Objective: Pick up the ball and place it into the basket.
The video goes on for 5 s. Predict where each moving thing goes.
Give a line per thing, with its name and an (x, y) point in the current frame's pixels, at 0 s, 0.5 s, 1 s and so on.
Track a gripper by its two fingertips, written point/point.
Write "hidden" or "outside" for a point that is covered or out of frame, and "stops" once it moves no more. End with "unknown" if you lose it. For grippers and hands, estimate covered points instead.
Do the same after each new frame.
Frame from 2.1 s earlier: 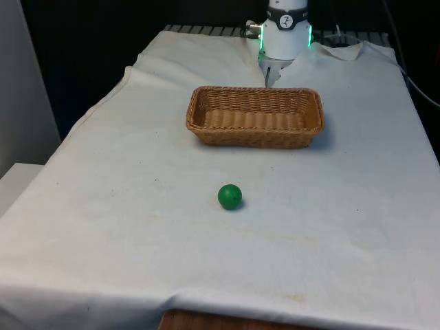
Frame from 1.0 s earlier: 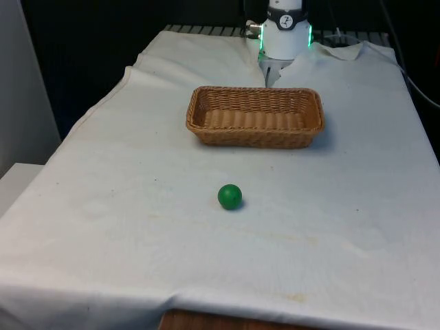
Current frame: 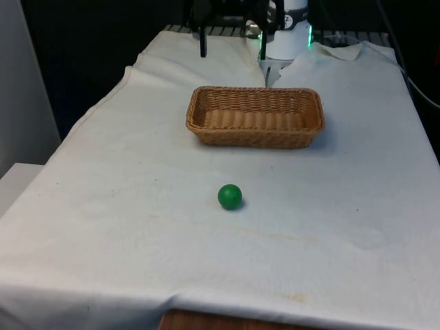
green ball: (230, 197) (230, 197) (230, 197) (230, 197) (230, 197) (230, 197) (232, 197) (235, 197) (234, 187) (236, 153) (233, 122)
black robot gripper: (203, 56)/(263, 58) (206, 86)/(262, 88) (207, 115)/(263, 117) (207, 144)/(261, 147) (208, 169)/(260, 172) (211, 188)/(262, 191) (214, 199)/(258, 202) (221, 203)/(250, 205) (220, 193)/(249, 195) (221, 160)/(250, 161) (219, 130)/(248, 129)

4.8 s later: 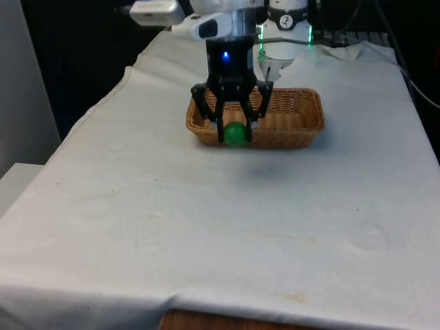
green ball: (235, 134) (230, 105) (231, 80) (227, 71) (223, 71) (226, 80) (236, 91) (246, 106) (248, 111) (247, 108) (247, 107)
black robot gripper: (221, 141)/(250, 141) (217, 113)/(245, 111) (217, 89)/(246, 86) (214, 79)/(242, 77) (211, 78)/(237, 76) (214, 87)/(239, 86) (225, 99)/(247, 98) (235, 112)/(257, 110) (234, 116)/(263, 114) (230, 113)/(268, 112) (235, 105)/(277, 103)

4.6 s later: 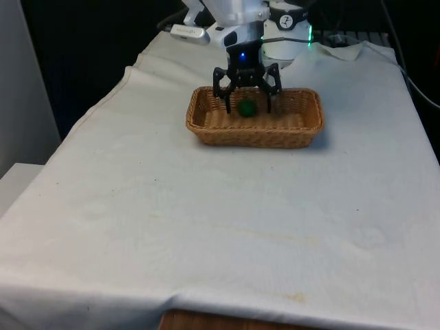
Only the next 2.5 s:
black robot gripper: (229, 113)/(269, 112) (237, 102)/(278, 101) (245, 92)/(288, 90) (252, 82)/(298, 78) (260, 78)/(308, 76) (269, 75)/(319, 73)

